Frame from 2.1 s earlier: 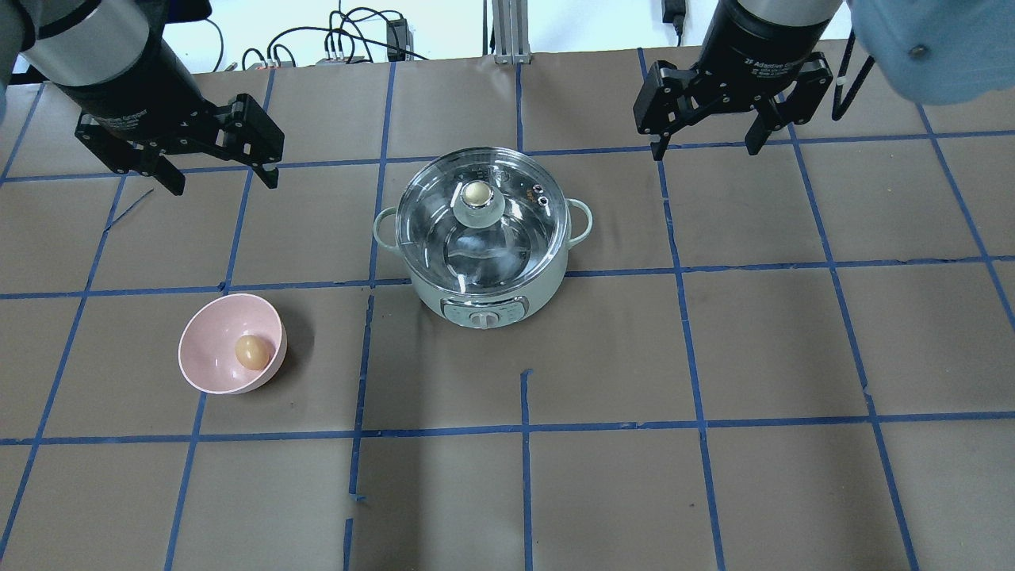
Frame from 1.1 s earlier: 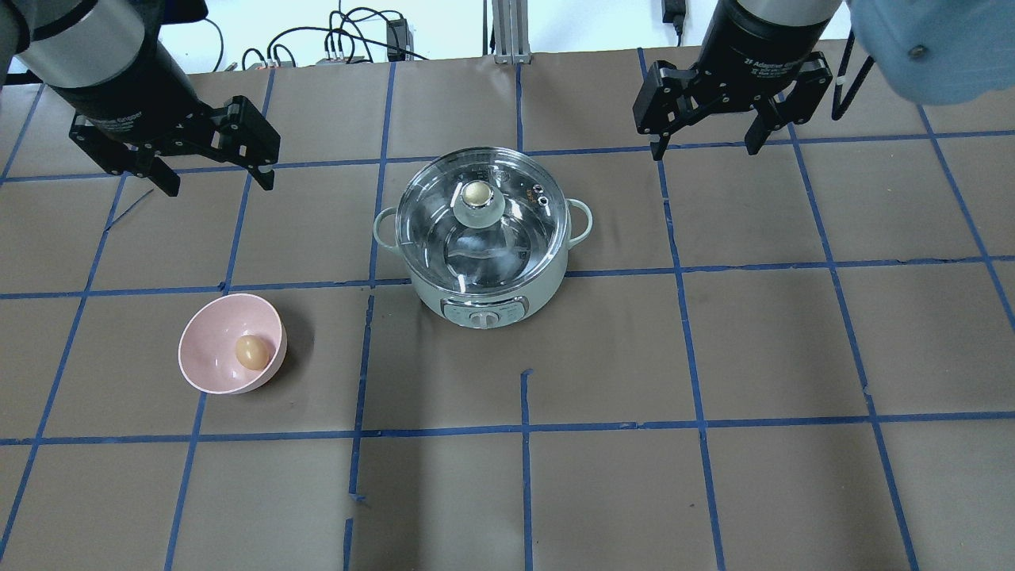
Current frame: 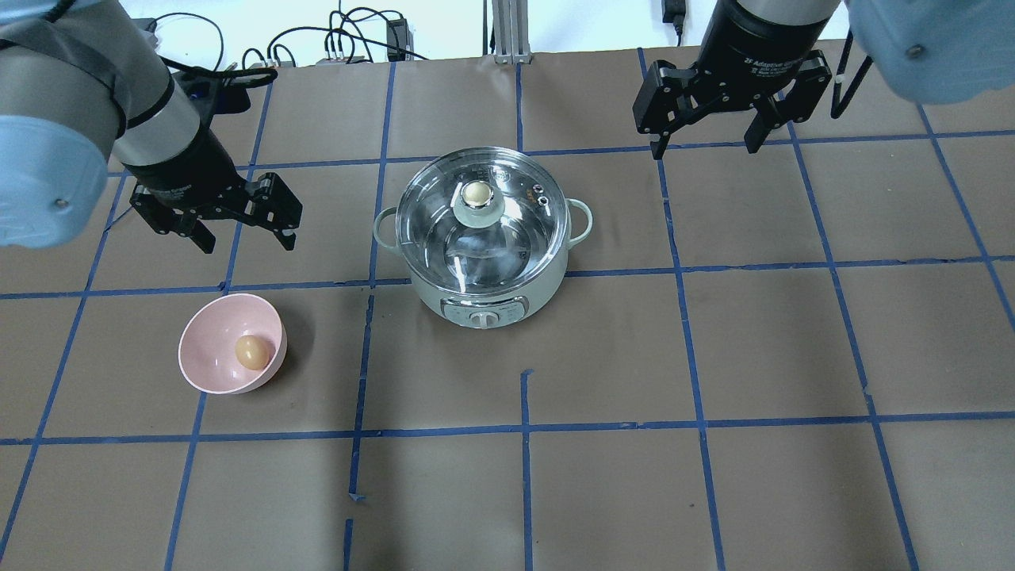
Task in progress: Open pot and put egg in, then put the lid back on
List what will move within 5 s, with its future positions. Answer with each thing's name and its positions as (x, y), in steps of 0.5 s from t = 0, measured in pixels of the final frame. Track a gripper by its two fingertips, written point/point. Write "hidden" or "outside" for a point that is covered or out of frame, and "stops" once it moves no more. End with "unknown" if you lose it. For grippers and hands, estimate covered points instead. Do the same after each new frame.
robot's left gripper: (216, 248)/(289, 244) (215, 263)/(284, 262) (210, 293)/(274, 293) (195, 312)/(254, 317) (208, 341)/(263, 345) (207, 352)/(262, 356) (204, 356)/(261, 357) (210, 357)/(270, 348) (212, 353)/(271, 341) (217, 362)/(275, 349) (220, 367)/(277, 353)
robot's right gripper: (659, 152)/(746, 147) (660, 151)/(747, 146) (660, 149)/(747, 144) (659, 148)/(746, 143) (654, 145)/(740, 140) (658, 147)/(744, 142) (660, 151)/(748, 146) (659, 152)/(747, 147) (658, 153)/(745, 148) (618, 142)/(702, 135) (478, 152)/(552, 146)

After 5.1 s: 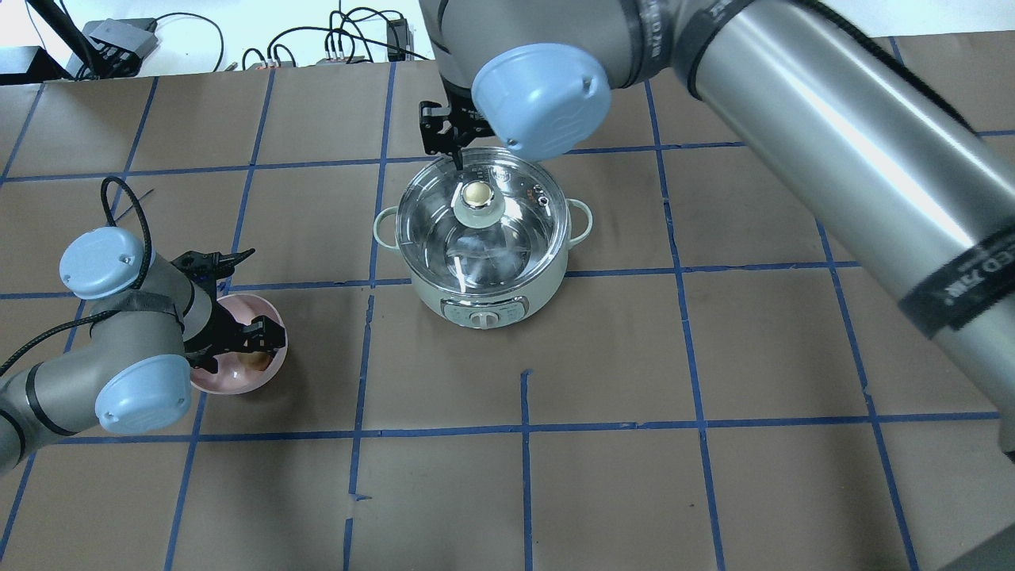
brown egg: (257, 355) (251, 362) (244, 368) (241, 367) (239, 363) (230, 343) (219, 316) (245, 261) (330, 217) (411, 195) (414, 196)
glass pot lid: (482, 219) (482, 219) (482, 219) (482, 219) (481, 220) (538, 199) (618, 171) (726, 167) (762, 174) stops
robot's left gripper: (220, 367)/(277, 354) (217, 370)/(275, 359) (221, 370)/(271, 360) (231, 366)/(260, 360) (230, 364)/(259, 358) (219, 347)/(249, 341) (208, 318)/(240, 313) (227, 259)/(261, 256) (319, 216)/(352, 213) (402, 196)/(434, 191) (405, 197)/(435, 194)
robot's right gripper: (467, 161)/(538, 154) (449, 182)/(515, 175) (446, 192)/(510, 184) (448, 197)/(509, 186) (458, 202)/(498, 195) (474, 179)/(510, 175) (607, 137)/(649, 135) (715, 130)/(761, 127) (745, 138)/(792, 131) stops

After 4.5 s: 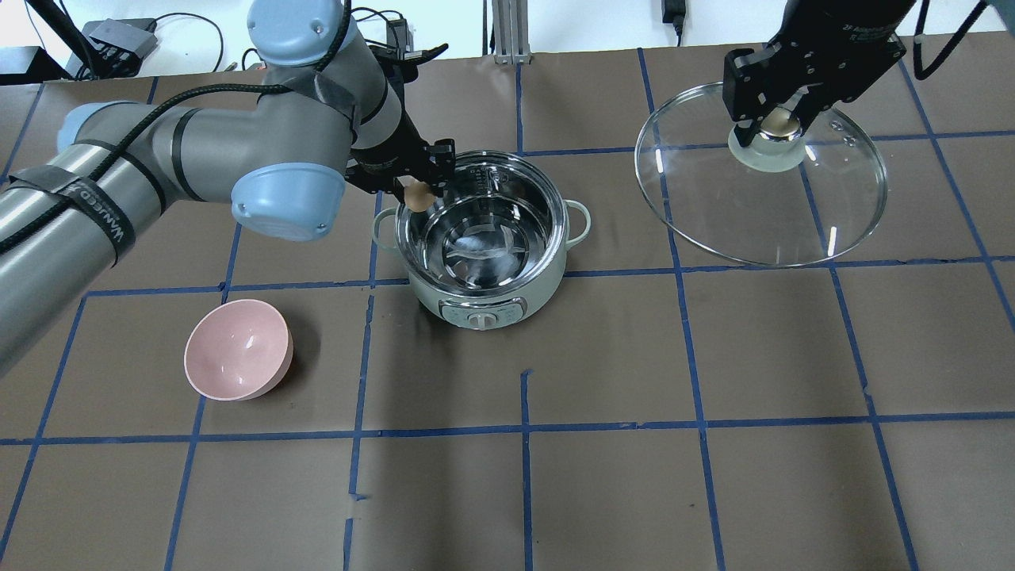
brown egg: (417, 194) (414, 196) (422, 206) (432, 218) (433, 224) (432, 229) stops
glass pot lid: (761, 174) (757, 174) (739, 165) (719, 154) (677, 152) (631, 152) (585, 152) (512, 183) (475, 203) (469, 210) (470, 214)
robot's left gripper: (404, 196)/(436, 191) (403, 197)/(434, 194) (416, 207)/(446, 205) (415, 216)/(446, 216) (405, 212)/(448, 213) (367, 182)/(432, 174) (264, 187)/(337, 187) (215, 202)/(296, 210) (209, 187)/(290, 199) (187, 181)/(271, 188) (177, 185)/(263, 184)
robot's right gripper: (744, 138)/(791, 130) (740, 139)/(787, 131) (736, 136)/(782, 128) (701, 117)/(746, 108) (696, 117)/(741, 108) (693, 103)/(737, 94) (587, 100)/(628, 97) (487, 155)/(525, 155) (452, 176)/(488, 177) (448, 183)/(484, 184) (450, 189)/(485, 188)

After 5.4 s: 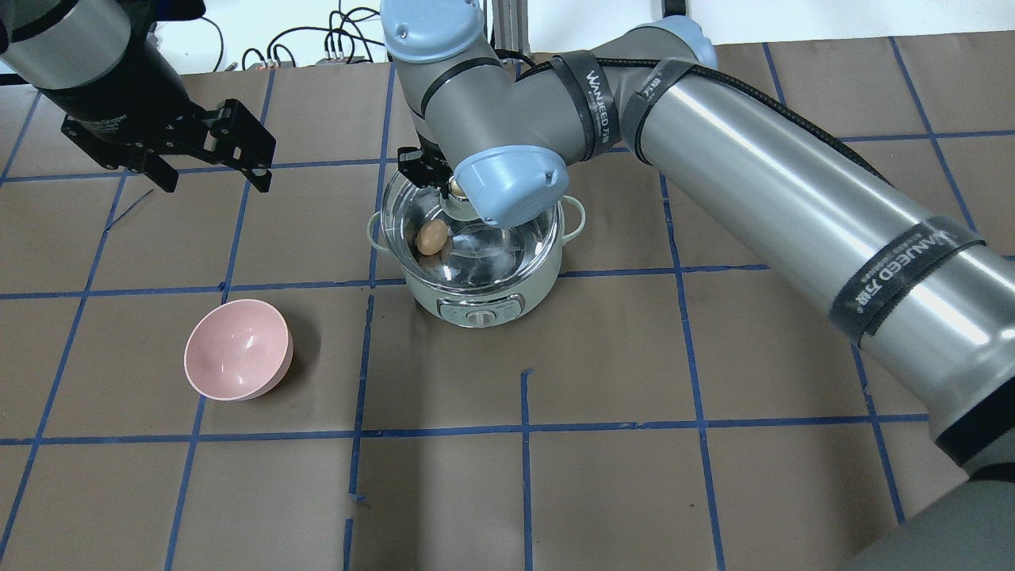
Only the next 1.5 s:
robot's right gripper: (451, 192)/(486, 189) (452, 194)/(487, 191) (449, 194)/(492, 189) (470, 174)/(520, 169)

